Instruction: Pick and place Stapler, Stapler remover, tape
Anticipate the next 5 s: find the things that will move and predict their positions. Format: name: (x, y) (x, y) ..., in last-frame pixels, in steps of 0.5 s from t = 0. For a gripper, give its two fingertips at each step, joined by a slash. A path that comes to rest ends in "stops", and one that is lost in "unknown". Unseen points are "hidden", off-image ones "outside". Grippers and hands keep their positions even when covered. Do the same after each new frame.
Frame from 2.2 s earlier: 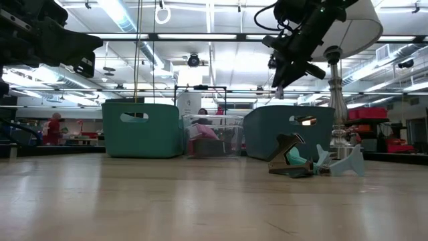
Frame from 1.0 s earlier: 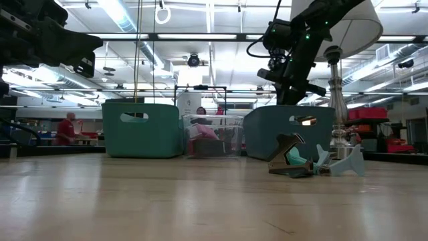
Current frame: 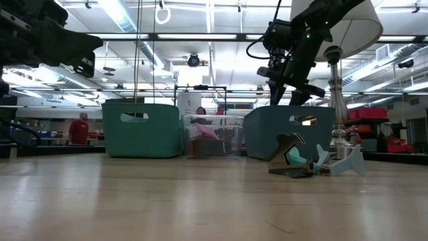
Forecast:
robot's right gripper: (270, 111)/(285, 116) (267, 92)/(280, 99) (268, 79)/(280, 87) (268, 61)/(273, 73) (280, 44)/(275, 56) (313, 16)/(293, 32) (347, 24)/(312, 45) (360, 48)/(314, 68) (368, 89)/(314, 100) (370, 127)/(313, 130) (368, 148)/(310, 144)

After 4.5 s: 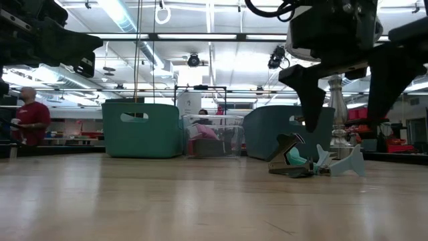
light blue staple remover: (339, 163) (339, 163) (339, 163) (339, 163) (339, 163) (338, 163) (337, 163) (335, 163) (331, 127) (314, 96) (300, 87)
robot's right gripper: (370, 127)/(313, 130) (368, 148)/(310, 144) (370, 164)/(314, 155) (364, 162)/(312, 154) (361, 162)/(316, 155) (356, 161)/(320, 156) (353, 161)/(326, 157) (351, 161)/(329, 157) (345, 126)/(324, 125) (326, 97)/(309, 98) (300, 87)/(291, 89)

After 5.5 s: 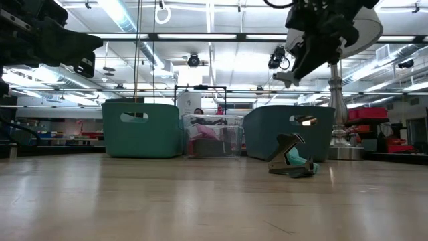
light blue staple remover: (287, 78) (282, 86) (284, 100) hidden hidden hidden hidden hidden hidden hidden hidden
robot's right gripper: (296, 79)/(291, 80) (288, 87)/(288, 87) (289, 100)/(289, 100) (290, 125)/(291, 124) (291, 128)/(291, 126) (290, 128)/(291, 126) (289, 129)/(291, 125) (289, 125)/(290, 122) (286, 99)/(288, 97) (285, 92)/(283, 92) (291, 74)/(278, 79)

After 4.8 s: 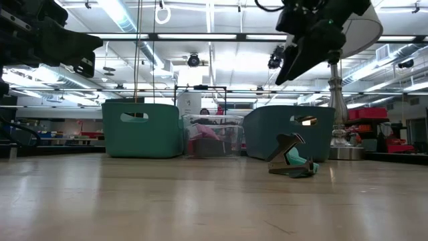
robot's right gripper: (287, 80)/(278, 84) (300, 67)/(281, 72) (318, 52)/(285, 54) (341, 37)/(296, 31) (324, 46)/(284, 34) (336, 87)/(294, 60) (340, 106)/(300, 74) (336, 122)/(294, 91) (324, 147)/(282, 114) (313, 151)/(277, 122) (305, 144)/(284, 128)

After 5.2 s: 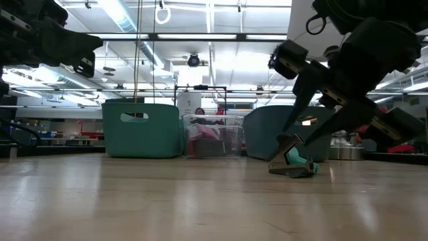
black and metal staple remover: (288, 157) (288, 157) (288, 157) (288, 157) (288, 157) (288, 157) (287, 157) (286, 154) (265, 104) (245, 75) (244, 77)
robot's right gripper: (303, 142)/(286, 129) (304, 140)/(291, 131) (303, 140)/(291, 131) (304, 145)/(291, 136) (296, 145)/(285, 135) (295, 143)/(283, 133) (294, 141)/(285, 134) (289, 137)/(289, 137) (276, 106)/(276, 106) (251, 59)/(251, 59) (249, 68)/(249, 68)

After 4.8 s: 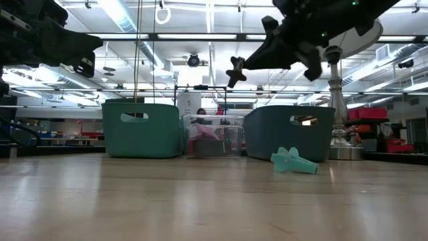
black and metal staple remover: (236, 72) (255, 84) (265, 100) hidden hidden hidden hidden hidden hidden hidden hidden
robot's right gripper: (245, 66)/(245, 66) (262, 79)/(262, 79) (272, 94)/(272, 94) (275, 110)/(275, 108) (274, 113)/(275, 106) (271, 107)/(272, 100) (268, 83)/(271, 77) (257, 47)/(262, 43) (255, 41)/(260, 41) (262, 30)/(258, 40) (269, 44)/(267, 58)

